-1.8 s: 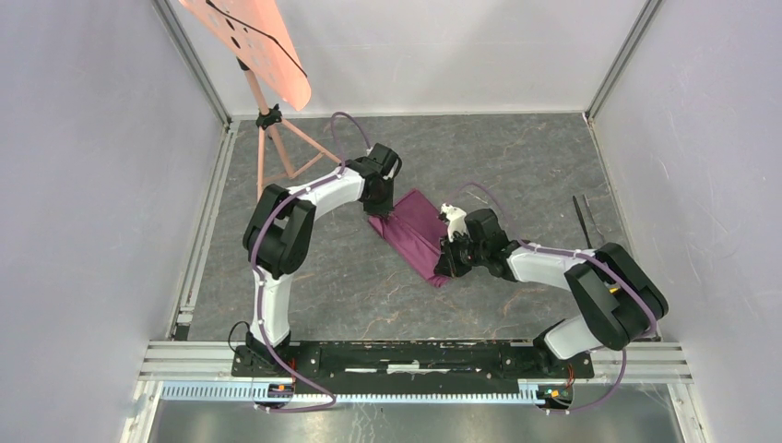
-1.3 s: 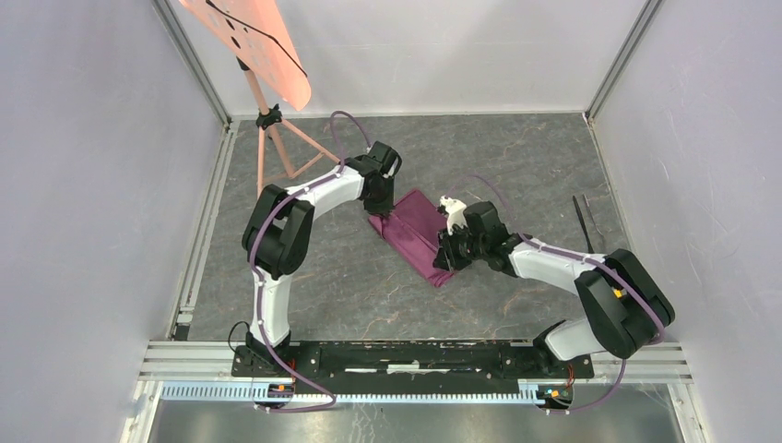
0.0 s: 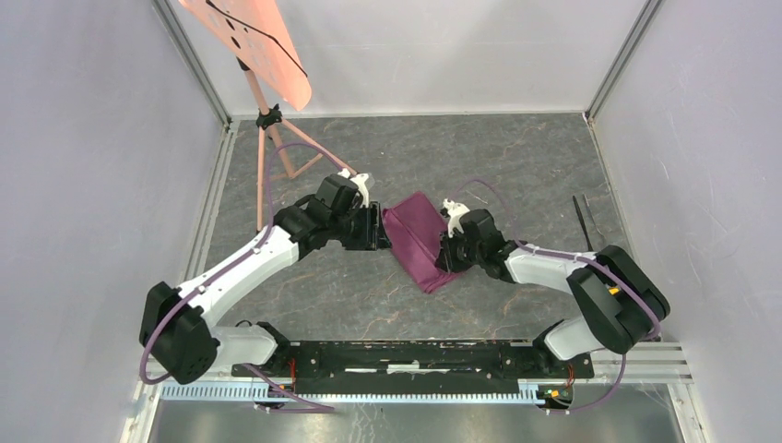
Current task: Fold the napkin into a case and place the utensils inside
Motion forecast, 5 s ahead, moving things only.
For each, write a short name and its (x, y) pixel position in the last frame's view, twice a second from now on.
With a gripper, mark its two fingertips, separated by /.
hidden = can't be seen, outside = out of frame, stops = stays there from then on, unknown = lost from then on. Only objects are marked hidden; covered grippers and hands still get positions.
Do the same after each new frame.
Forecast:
purple cloth napkin: (423, 241) (413, 261) (412, 261) stops
robot's left gripper: (377, 246)/(391, 246) (371, 266)/(391, 267) (420, 289)/(448, 293) (437, 288)/(461, 293) (438, 291)/(447, 293) (432, 289)/(432, 289) (428, 290)/(428, 290) (433, 290)/(433, 290) (410, 264)/(423, 264) (397, 236)/(397, 236) (398, 235)/(398, 235)
robot's right gripper: (435, 264)/(437, 264) (414, 269)/(429, 263) (478, 251)/(501, 251) (475, 260)/(496, 258) (471, 263)/(492, 262) (447, 252)/(463, 256) (433, 245)/(443, 250) (437, 244)/(437, 244) (434, 236)/(434, 236) (429, 230)/(429, 230) (416, 229)/(416, 229)

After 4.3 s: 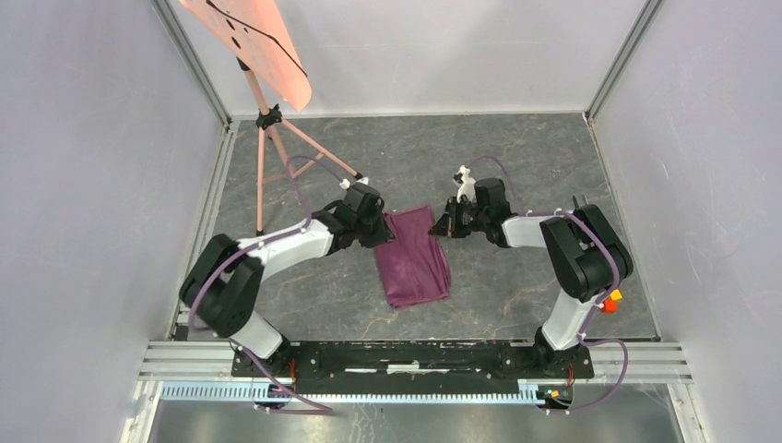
purple cloth napkin: (412, 257) (409, 256) (406, 256) (402, 255) (398, 254) stops
robot's left gripper: (393, 238)/(394, 238) (398, 236)/(398, 236) (399, 235)/(399, 235) (390, 238)/(394, 237) (366, 233)/(377, 230) (373, 239)/(376, 238) (364, 246)/(377, 242) (372, 262)/(387, 258) (379, 261)/(386, 259) (380, 261)/(385, 260) (370, 264)/(382, 259)
robot's right gripper: (430, 232)/(430, 232) (424, 229)/(424, 229) (401, 231)/(401, 231) (393, 233)/(393, 233) (393, 233)/(393, 233) (381, 235)/(381, 235) (380, 236)/(380, 236) (378, 237)/(378, 237) (376, 222)/(394, 220) (381, 209)/(400, 206) (365, 216)/(380, 212)

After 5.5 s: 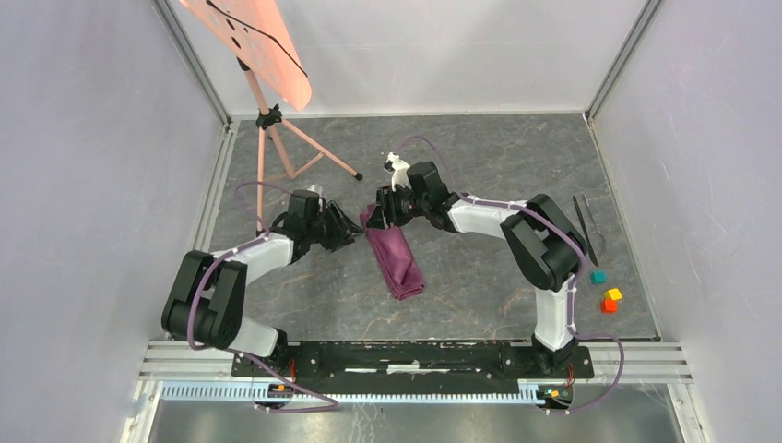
robot's left gripper: (355, 238)/(363, 231) (362, 218)/(371, 211) (364, 219)/(369, 215) (362, 217)/(367, 213) (364, 223)/(369, 218) (362, 227)/(368, 222) (366, 223)/(367, 222) stops
robot's right gripper: (368, 225)/(378, 220) (379, 261)/(389, 253) (387, 274)/(392, 268) (392, 277)/(395, 274) (393, 277)/(394, 276) (395, 277)/(395, 277) (395, 278)/(395, 278) (398, 283)/(400, 281) (366, 234)/(376, 224) (367, 231)/(377, 221) (370, 230)/(375, 226)

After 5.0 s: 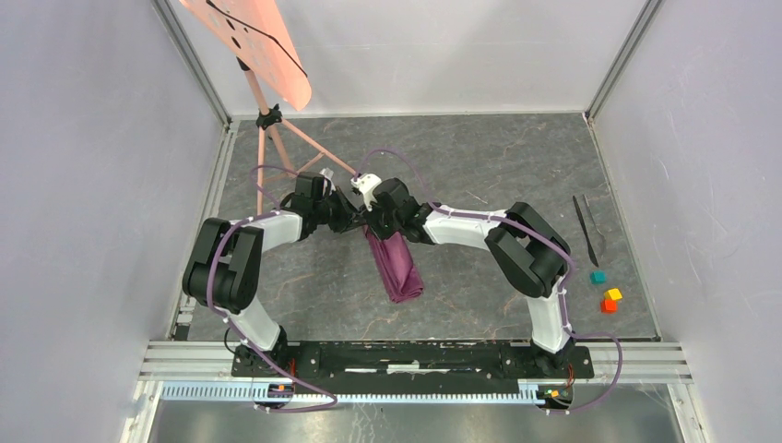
robot's left gripper: (368, 220)/(368, 220) (347, 220)/(361, 209) (355, 230)/(367, 230) (359, 223)/(367, 224) stops

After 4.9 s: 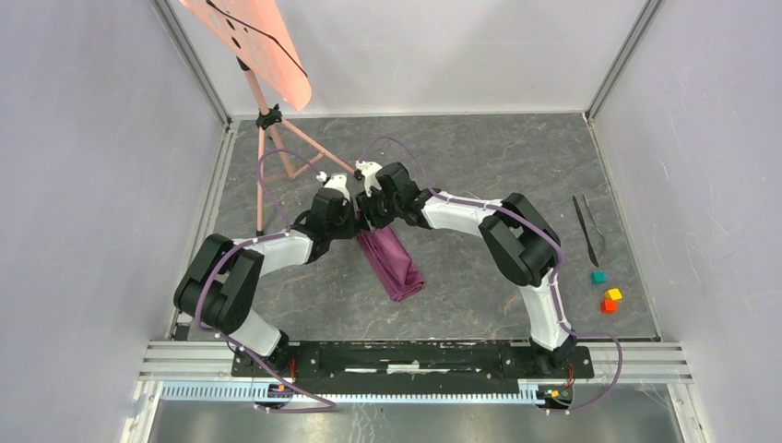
robot's left gripper: (357, 223)/(357, 223) (356, 222)/(356, 222) (357, 222)/(357, 222) (358, 223)/(358, 223) (359, 219)/(359, 219) (358, 226)/(358, 226) (343, 225)/(357, 221) (353, 234)/(357, 231) (346, 237)/(353, 232) (345, 230)/(352, 225) (347, 227)/(354, 222)

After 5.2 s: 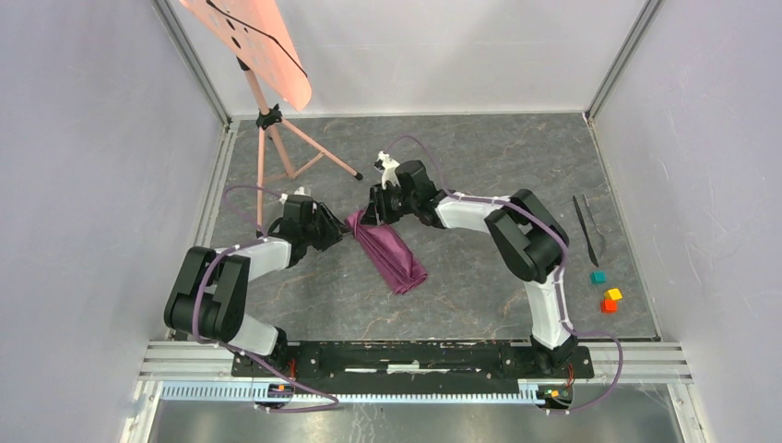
robot's left gripper: (342, 236)/(350, 230) (349, 250)/(356, 242) (362, 251)/(367, 245) (365, 251)/(366, 250) (365, 251)/(365, 251) (361, 253)/(362, 253) (348, 229)/(348, 229) (357, 230)/(357, 230) stops
robot's right gripper: (362, 222)/(368, 220) (371, 244)/(379, 236) (375, 251)/(382, 242) (371, 253)/(377, 244) (371, 247)/(371, 247) (370, 250)/(370, 250) (368, 251)/(370, 249) (366, 251)/(371, 247) (360, 211)/(360, 211) (362, 214)/(364, 214) (374, 225)/(389, 213)

